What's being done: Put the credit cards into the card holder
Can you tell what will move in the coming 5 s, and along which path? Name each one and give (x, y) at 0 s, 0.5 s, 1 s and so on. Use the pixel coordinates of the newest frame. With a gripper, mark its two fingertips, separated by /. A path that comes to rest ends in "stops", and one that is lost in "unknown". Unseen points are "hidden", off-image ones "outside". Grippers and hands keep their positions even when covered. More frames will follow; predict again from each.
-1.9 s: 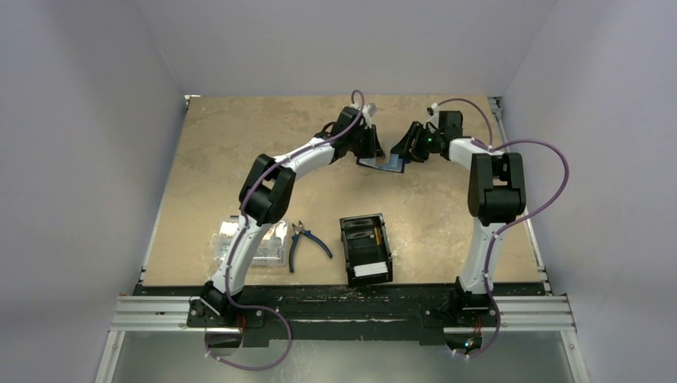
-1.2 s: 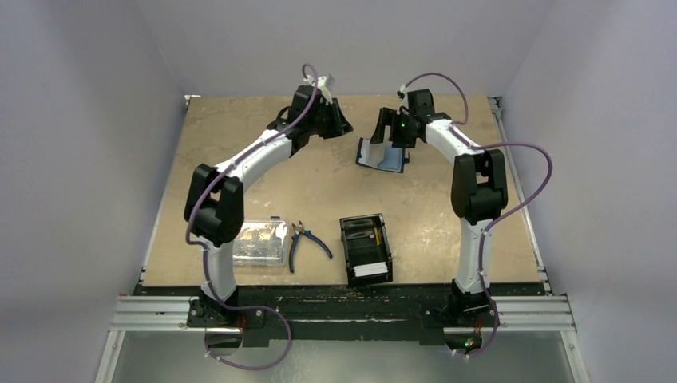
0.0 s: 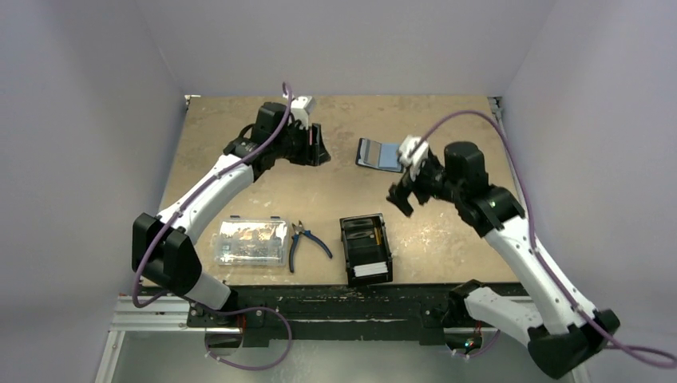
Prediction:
black card box: (366, 250) (366, 250) (366, 251) (367, 251) (367, 252) (368, 257) (370, 261) (371, 263) (373, 265) (375, 267) (378, 268)
robot's left gripper: (314, 154)/(328, 156) (308, 157)/(321, 160) (302, 154)/(316, 156) (301, 153)/(315, 155) (301, 153)/(315, 155) (301, 153)/(315, 155) (301, 153)/(315, 155) (302, 153)/(315, 155) (302, 155)/(316, 157) (302, 156)/(315, 158) (311, 163)/(323, 164)
robot's right gripper: (387, 196)/(406, 167) (378, 266)/(368, 236) (371, 279)/(361, 255) (373, 287)/(363, 265) (372, 284)/(365, 265) (370, 280)/(367, 271) (369, 278)/(368, 273) (366, 272)/(366, 272) (369, 261)/(369, 261) (372, 270)/(372, 270) (377, 277)/(377, 277)

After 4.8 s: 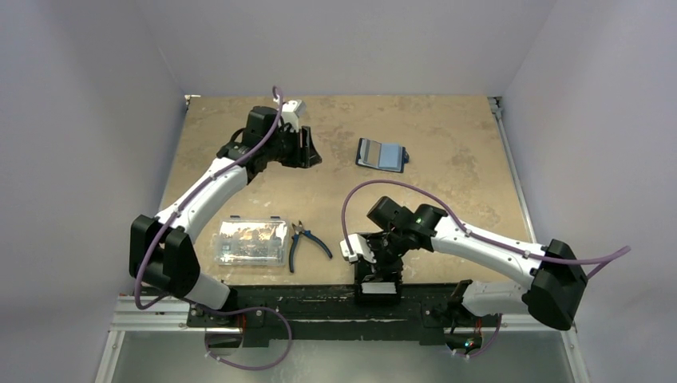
black card box: (377, 268) (380, 270) (380, 270) (381, 269) (382, 265) (381, 256) (379, 243) (378, 237) stops
robot's left gripper: (307, 157)/(320, 159) (316, 168)/(327, 168) (321, 170)/(331, 170) (321, 170)/(331, 170) (321, 170)/(331, 170) (318, 171)/(329, 171) (315, 169)/(326, 169) (312, 169)/(323, 169) (318, 155)/(329, 154) (365, 149)/(372, 148) (376, 146)/(379, 146)
robot's right gripper: (375, 276)/(375, 276) (379, 278)/(379, 278) (373, 260)/(373, 260) (378, 244)/(378, 244) (378, 235)/(378, 235) (375, 226)/(375, 226) (373, 211)/(373, 211) (377, 210)/(377, 210) (400, 155)/(400, 155) (408, 131)/(408, 131) (397, 128)/(397, 128)

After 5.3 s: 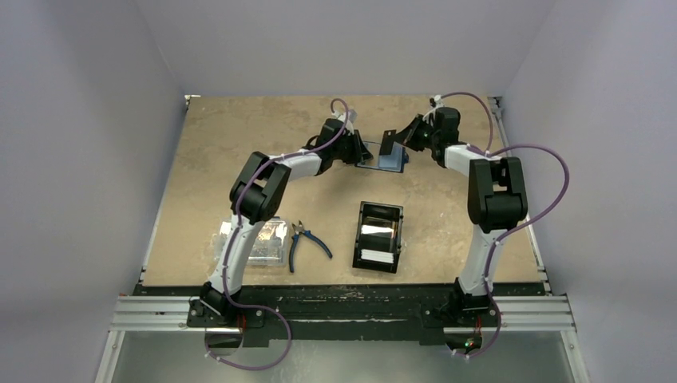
robot's right gripper: (394, 137)/(394, 137) (393, 139)/(393, 139) (392, 146)/(392, 146) (391, 149)/(391, 149) (387, 150)/(387, 150) (387, 151)/(387, 151) (390, 152)/(390, 152) (385, 150)/(387, 152) stops

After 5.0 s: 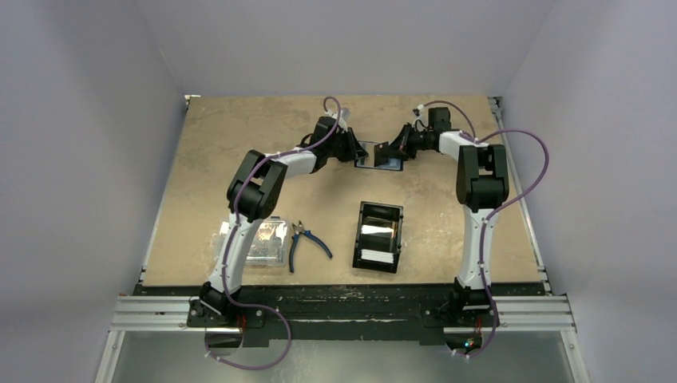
robot's left gripper: (365, 155)/(367, 155) (365, 155)/(367, 154) (365, 155)/(367, 155) (365, 155)/(367, 155) (365, 155)/(367, 155) (366, 155)/(367, 155) (366, 155)/(367, 155) (363, 156)/(366, 154) (351, 155)/(356, 154) (359, 160)/(366, 156) (366, 161)/(369, 158)

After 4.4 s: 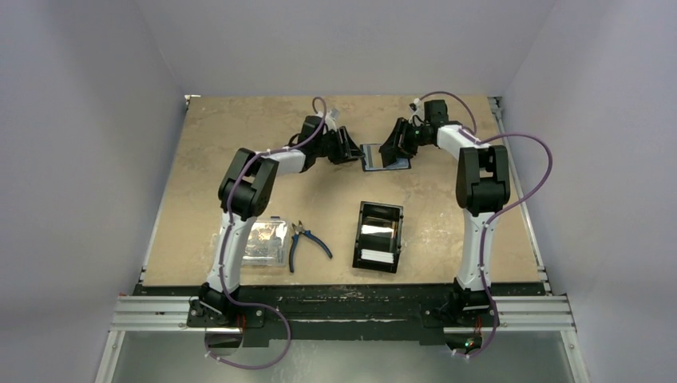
blue card holder wallet: (386, 157) (391, 157) (396, 157) stops
black credit card: (388, 156) (393, 156) (398, 156) stops
robot's left gripper: (357, 158)/(364, 155) (365, 161)/(369, 159) (365, 160)/(369, 158) (366, 161)/(370, 158) (366, 160)/(371, 158) (375, 162)/(378, 161) (387, 152)/(389, 151) (386, 162)/(388, 161) (383, 161)/(385, 161) stops
robot's right gripper: (382, 150)/(389, 155) (383, 151)/(391, 155) (385, 151)/(395, 157) (391, 149)/(402, 154) (400, 150)/(404, 152) (403, 153)/(403, 153) stops

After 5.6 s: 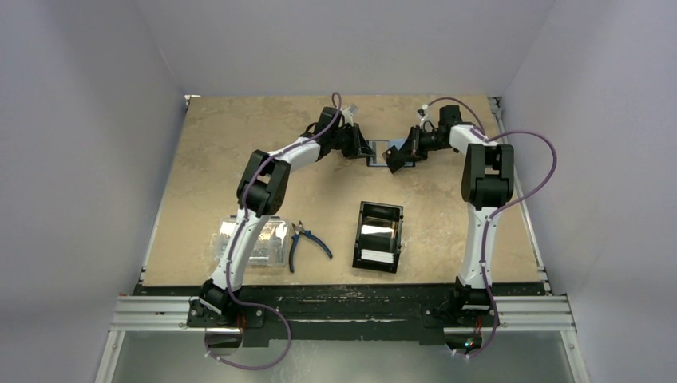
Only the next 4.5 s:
black credit card: (394, 159) (390, 151) (391, 150) (391, 149) (391, 147) stops
robot's right gripper: (393, 159)/(393, 159) (391, 151)/(391, 151) (391, 150)/(391, 150) (390, 149)/(390, 149) (389, 148)/(389, 148) stops

